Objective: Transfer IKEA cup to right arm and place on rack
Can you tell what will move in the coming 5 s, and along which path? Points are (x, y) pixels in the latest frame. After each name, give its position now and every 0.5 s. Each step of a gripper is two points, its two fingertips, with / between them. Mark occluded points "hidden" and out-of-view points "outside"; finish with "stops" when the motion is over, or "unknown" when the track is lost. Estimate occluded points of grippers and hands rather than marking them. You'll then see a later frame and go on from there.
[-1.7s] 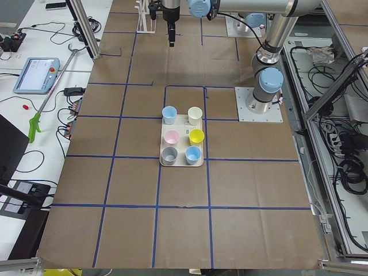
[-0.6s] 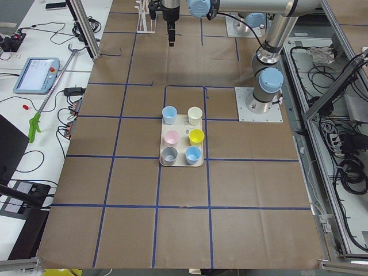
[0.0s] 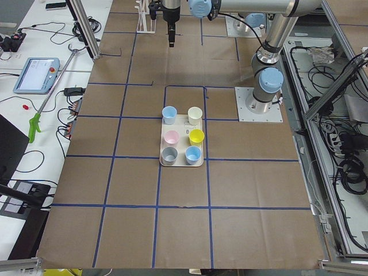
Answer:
robot's left gripper: (172, 47)/(171, 36) (168, 60)/(168, 48) (171, 83)/(171, 69) (169, 89)/(169, 75) (164, 98)/(165, 84) (169, 107)/(170, 94) (173, 112)/(173, 99) (174, 115)/(175, 102) (173, 116)/(173, 104) (172, 112)/(173, 109) (170, 106)/(170, 106)

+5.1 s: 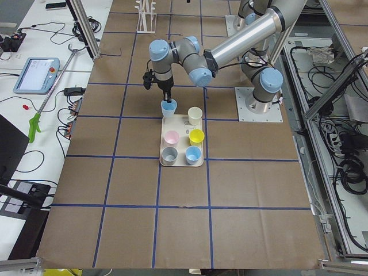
light blue cup: (168, 108) (164, 92) (156, 75) (145, 56) (138, 42) (142, 37) (145, 33) (145, 30) stops
robot's left gripper: (170, 103)/(170, 102) (165, 85)/(165, 85) (158, 74)/(158, 74) (145, 51)/(145, 51) (143, 38)/(143, 37) (151, 32)/(151, 32) (151, 30)/(151, 30) (152, 26)/(153, 26) stops
robot's right gripper: (189, 4)/outside (181, 5)/outside (166, 3)/(169, 6) outside/(164, 9) (155, 4)/(161, 17) (152, 11)/(160, 23) (145, 14)/(155, 26) (143, 15)/(152, 27) (142, 19)/(151, 31) stops

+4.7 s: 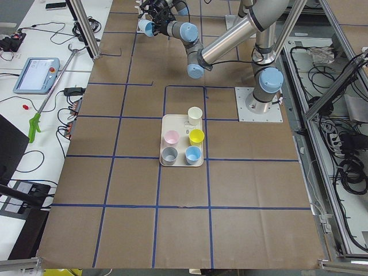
light blue cup: (146, 28) (146, 28) (146, 28) (147, 28) (147, 28) (146, 26) (144, 23) (142, 21) (137, 13) (132, 4) (133, 2)
robot's left gripper: (153, 25)/(153, 25) (153, 25)/(153, 25) (153, 25)/(153, 25) (153, 25)/(153, 25) (152, 25)/(153, 25) (149, 29)/(155, 23) (147, 29)/(158, 19) (144, 35)/(154, 24) (143, 47)/(150, 33) (143, 54)/(146, 40) (157, 53)/(157, 41)
robot's right gripper: (140, 20)/(150, 32) (140, 21)/(149, 33) (140, 23)/(150, 35) (140, 24)/(149, 35) (141, 26)/(148, 35) (141, 26)/(148, 34) (141, 25)/(148, 34) (137, 19)/(144, 28) (133, 11)/(135, 18) (129, 3)/(129, 2) outside

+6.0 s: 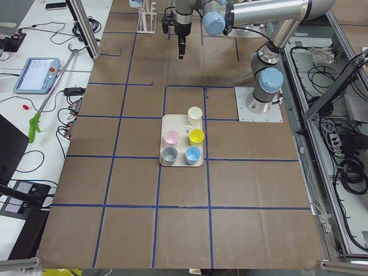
light blue cup: (136, 1) (136, 2) (136, 4) (137, 9) (137, 13) stops
cream cup: (195, 116) (195, 116) (195, 116) (195, 116) (195, 116) (195, 116) (195, 116) (190, 113) (184, 108) (178, 103) (164, 87)
robot's left gripper: (181, 59)/(180, 48) (191, 79)/(190, 67) (197, 96)/(196, 82) (196, 103)/(196, 90) (195, 112)/(194, 99) (196, 115)/(196, 102) (196, 117)/(196, 105) (196, 114)/(196, 111) (192, 112)/(192, 111) (179, 99)/(179, 99) (163, 82)/(163, 82)
robot's right gripper: outside (133, 2)/outside (133, 4)/(133, 0) (134, 4)/(134, 0) (135, 5)/(134, 0) outside outside outside outside/(139, 3) outside/(141, 12) (136, 1)/(141, 16)

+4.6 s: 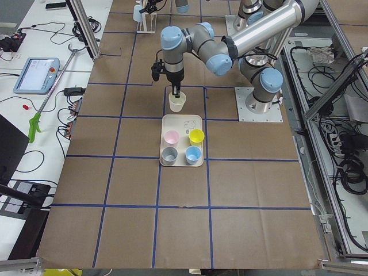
cream cup: (177, 102) (161, 85) (145, 68) (138, 55) (144, 46) (149, 38) (150, 36) stops
robot's left gripper: (177, 96)/(177, 96) (161, 80)/(161, 80) (143, 65)/(144, 64) (142, 49)/(142, 49) (150, 37)/(150, 37) (155, 35)/(156, 34) (156, 36)/(156, 36) (157, 34)/(158, 33) stops
robot's right gripper: outside/(141, 13) (136, 1)/(141, 16) (136, 3)/(142, 17) (136, 6)/(142, 20) (136, 8)/(143, 21) (138, 12)/(146, 25) (141, 15)/(149, 27) (141, 16)/(150, 28) (144, 19)/(153, 30) stops

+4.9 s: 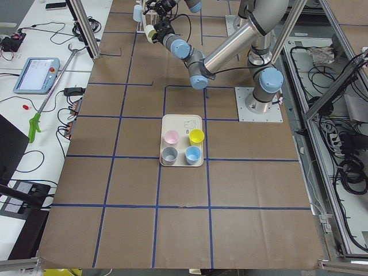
robot's right gripper: (145, 16)/(155, 28) (147, 20)/(157, 32) (148, 23)/(158, 35) (148, 24)/(158, 35) (147, 26)/(157, 37) (146, 27)/(156, 38) (145, 28)/(156, 40) (145, 28)/(156, 40) (146, 29)/(156, 40) stops

